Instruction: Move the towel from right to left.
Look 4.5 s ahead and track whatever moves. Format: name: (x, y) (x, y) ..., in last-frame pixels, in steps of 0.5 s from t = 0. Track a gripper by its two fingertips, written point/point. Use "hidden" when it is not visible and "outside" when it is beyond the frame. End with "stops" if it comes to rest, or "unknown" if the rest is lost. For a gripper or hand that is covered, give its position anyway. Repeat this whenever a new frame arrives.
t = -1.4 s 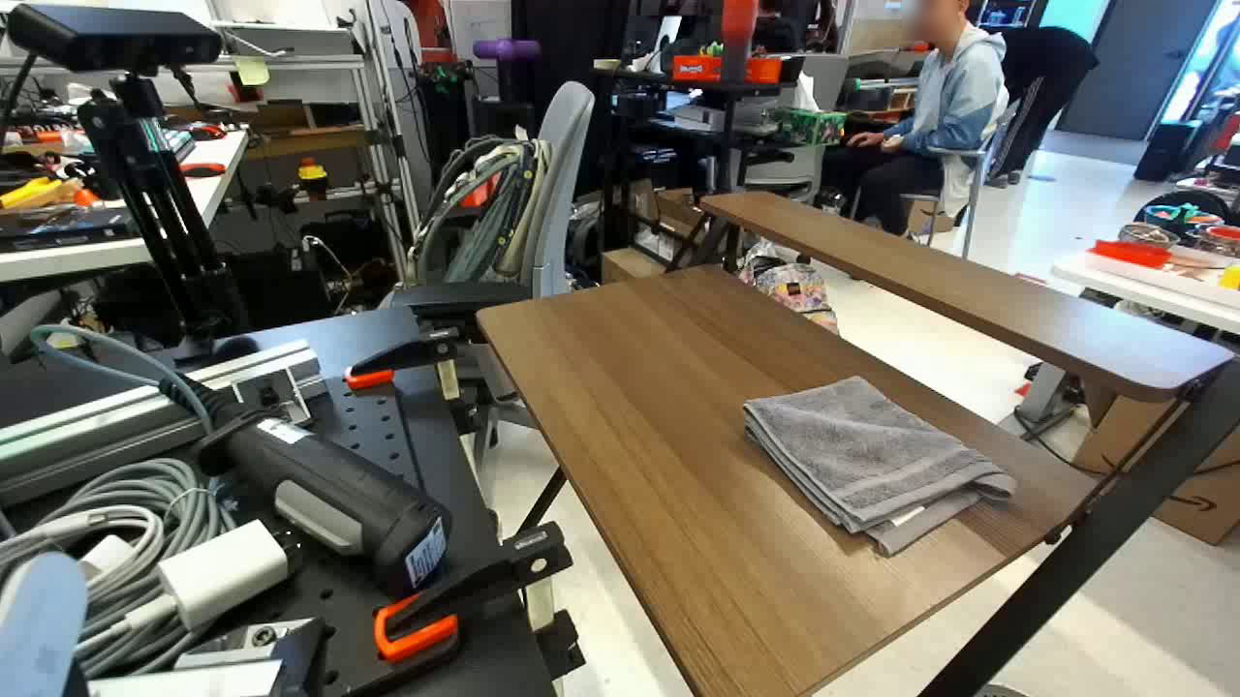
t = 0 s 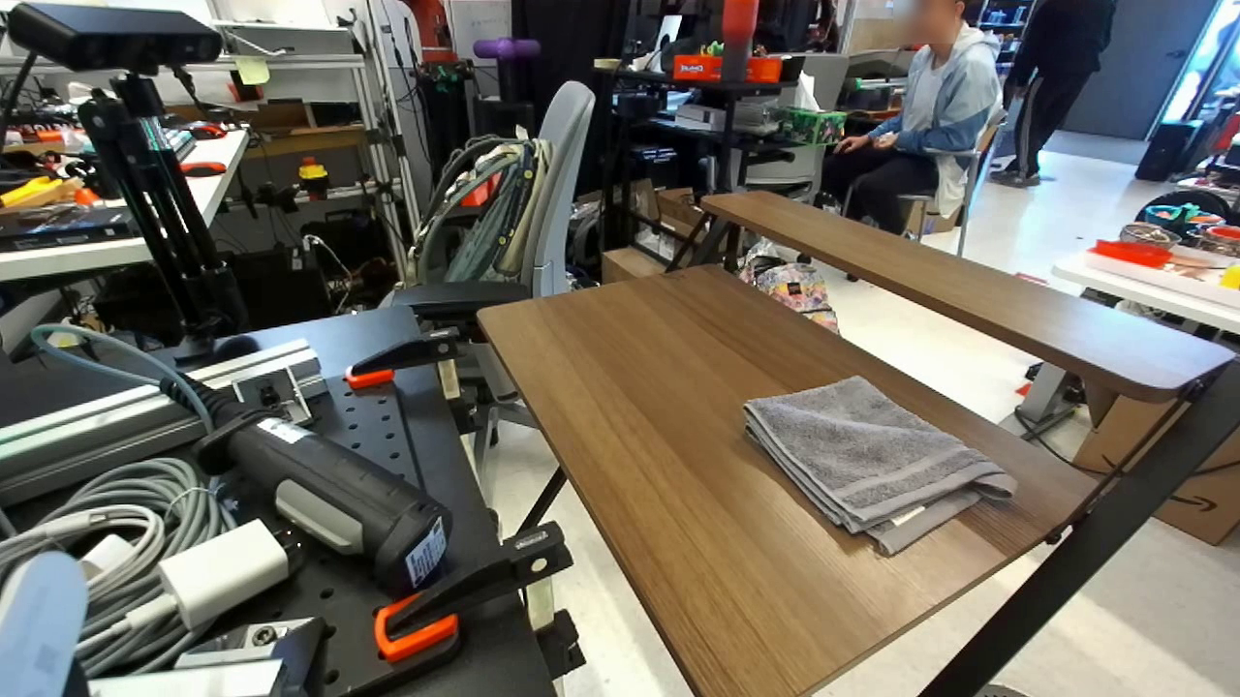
folded grey towel: (874, 459) (874, 459) (874, 459) (874, 459) (874, 459) (858, 451) (810, 430) (748, 400) (696, 367) (645, 335)
gripper: outside/(566, 2) (727, 154)/(718, 135) (804, 300)/(805, 260) (855, 384)/(861, 336) (867, 440)/(872, 389) (833, 457)/(837, 409) (787, 438)/(785, 396) (724, 416)/(715, 383) (669, 373)/(653, 349) (636, 343)/(618, 324)

